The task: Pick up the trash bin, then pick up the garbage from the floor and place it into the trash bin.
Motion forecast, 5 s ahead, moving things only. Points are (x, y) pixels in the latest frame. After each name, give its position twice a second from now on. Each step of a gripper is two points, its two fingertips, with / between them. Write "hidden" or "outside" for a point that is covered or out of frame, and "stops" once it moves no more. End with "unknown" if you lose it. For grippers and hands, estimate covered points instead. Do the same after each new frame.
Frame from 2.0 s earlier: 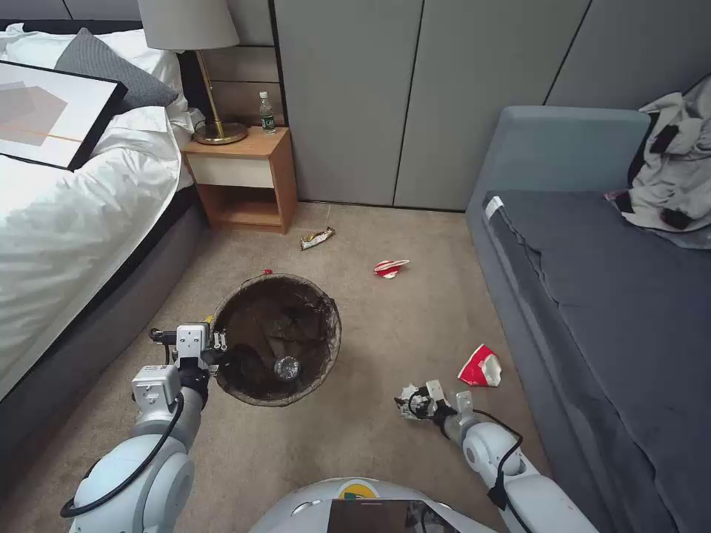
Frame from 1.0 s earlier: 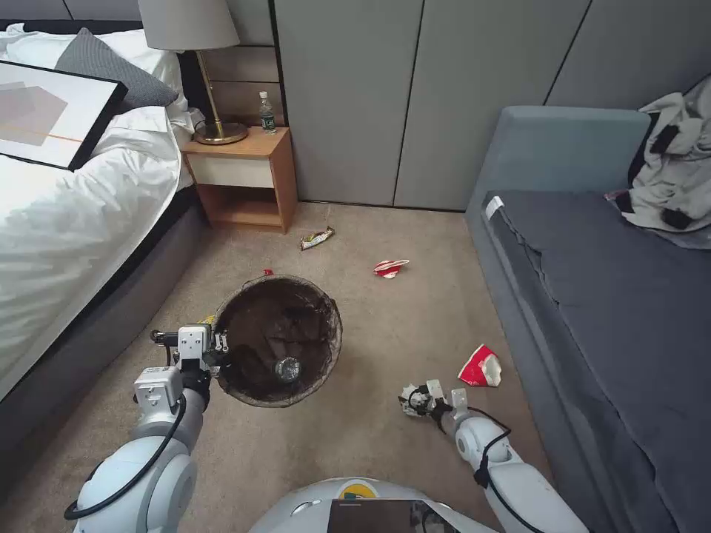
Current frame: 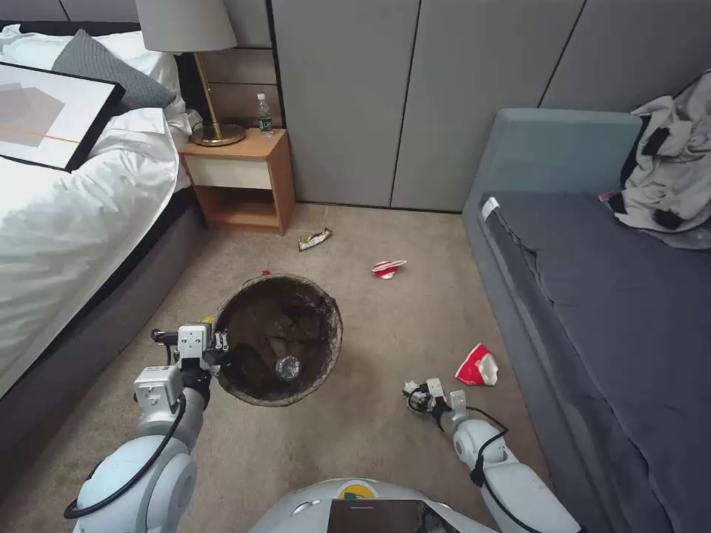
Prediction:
crumpled white tissue: (414, 396) (417, 394) (419, 392) (406, 347) (388, 291) (336, 282) (304, 313) (292, 328) (296, 341) stops
robot's right gripper: (425, 405)/(403, 409) (422, 411)/(413, 412) (420, 399)/(420, 399) (428, 329)/(428, 329) (392, 282)/(392, 282) (330, 284)/(330, 284) (297, 317)/(297, 317) (296, 312)/(282, 327) (304, 300)/(271, 336) (326, 259)/(288, 293) (383, 238)/(344, 257)

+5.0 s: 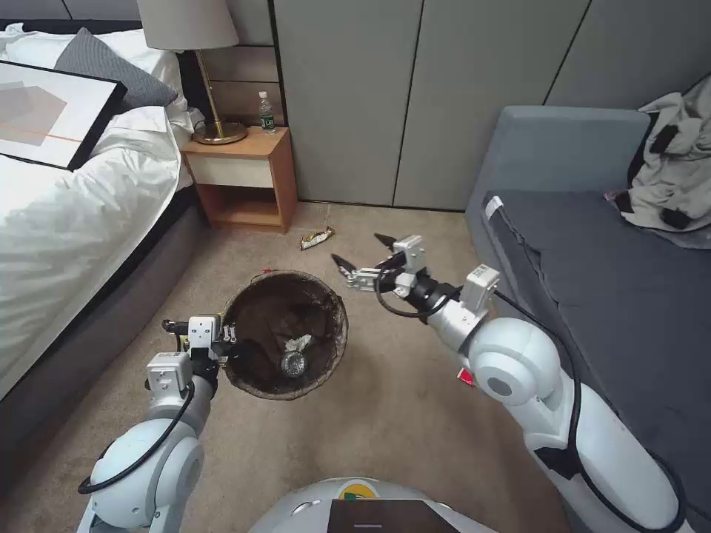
robot's right gripper: (383, 238)/(344, 257) (460, 260)/(417, 266) (509, 320)/(463, 316) (526, 356)/(481, 348) (500, 374)/(458, 367) (494, 377)/(454, 368) (493, 369)/(455, 360) (489, 372)/(453, 360) (488, 369)/(453, 358) (496, 363)/(461, 352) (499, 370)/(465, 358)

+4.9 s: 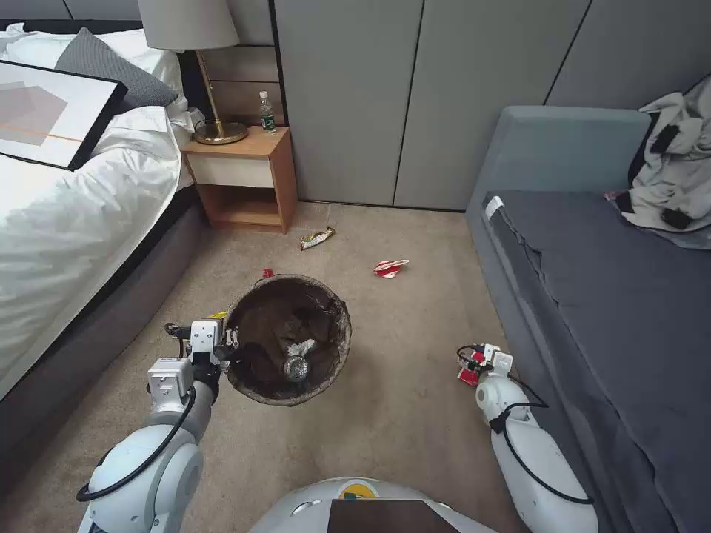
crushed red paper cup: (480, 368) (479, 368) (473, 366) (471, 365) (474, 337) (459, 287) (406, 250) (337, 260) (290, 288) (284, 322) (288, 348)
robot's right gripper: (499, 367)/(464, 355) (495, 374)/(462, 362) (482, 372)/(468, 367) (476, 372)/(476, 372) (482, 355)/(482, 355) (472, 287)/(472, 287) (414, 245)/(413, 245) (346, 259)/(346, 259) (304, 291)/(304, 291) (304, 304)/(296, 313) (315, 297)/(287, 325)

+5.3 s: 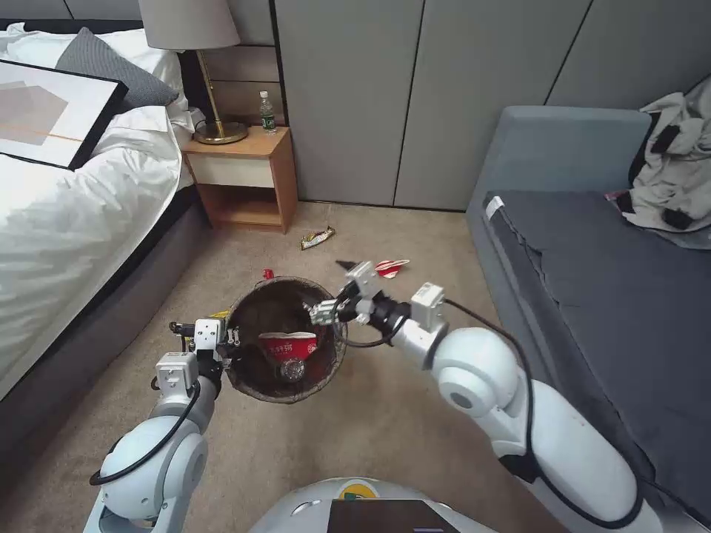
flattened red paper cup: (390, 268) (390, 268) (390, 268) (390, 268) (391, 271) (392, 278) (394, 289) (396, 302) (399, 315) (403, 334) (407, 355)
robot's left gripper: (237, 313)/(238, 313) (234, 313)/(235, 313) (228, 310)/(230, 309) stops
robot's right gripper: (339, 264)/(300, 293) (421, 233)/(376, 247) (493, 281)/(443, 284) (517, 326)/(464, 325) (524, 349)/(469, 346) (519, 346)/(465, 345) (517, 348)/(463, 345) (515, 347)/(461, 345) (514, 346)/(461, 344) stops

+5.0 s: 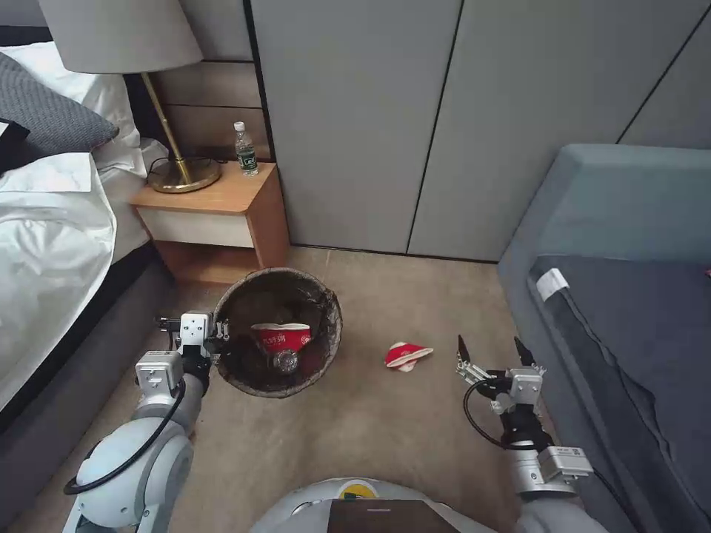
flattened red paper cup: (407, 355) (410, 374) (411, 380) (411, 380) (411, 380) (411, 380) (411, 380) (411, 380) (410, 380) (407, 380) (413, 372)
robot's right gripper: (513, 341)/(460, 339) (512, 341)/(460, 337) (493, 348)/(448, 345) (468, 353)/(431, 350) (455, 364)/(421, 358) (453, 377)/(420, 368) (445, 389)/(414, 379) (432, 391)/(402, 380) (429, 392)/(400, 379) (415, 386)/(401, 380) (411, 380)/(410, 379)

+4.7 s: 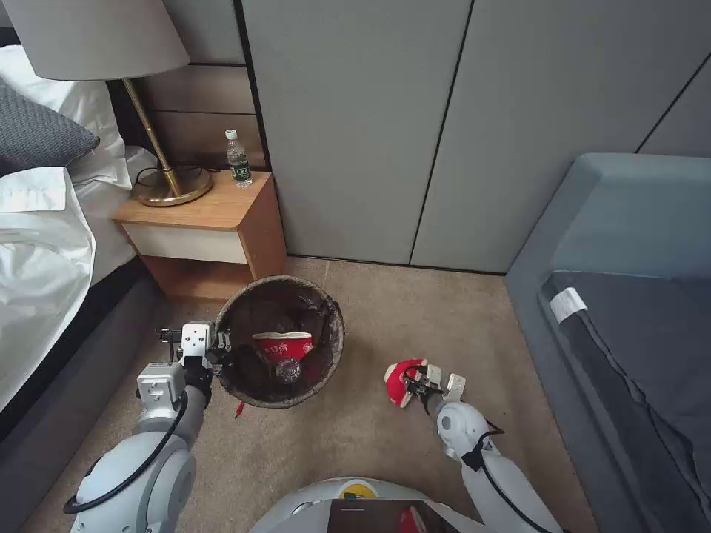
flattened red paper cup: (405, 381) (417, 366) (427, 337) (398, 312) (349, 308) (307, 309) (294, 330) (285, 340) stops
robot's right gripper: (412, 383)/(404, 380) (418, 378)/(417, 378) (433, 334)/(432, 334) (405, 287)/(404, 288) (348, 288)/(347, 288) (308, 306)/(308, 307) (287, 317)/(280, 322) (308, 305)/(278, 323) (375, 266)/(334, 286) (460, 279)/(412, 287) (480, 294)/(430, 296)

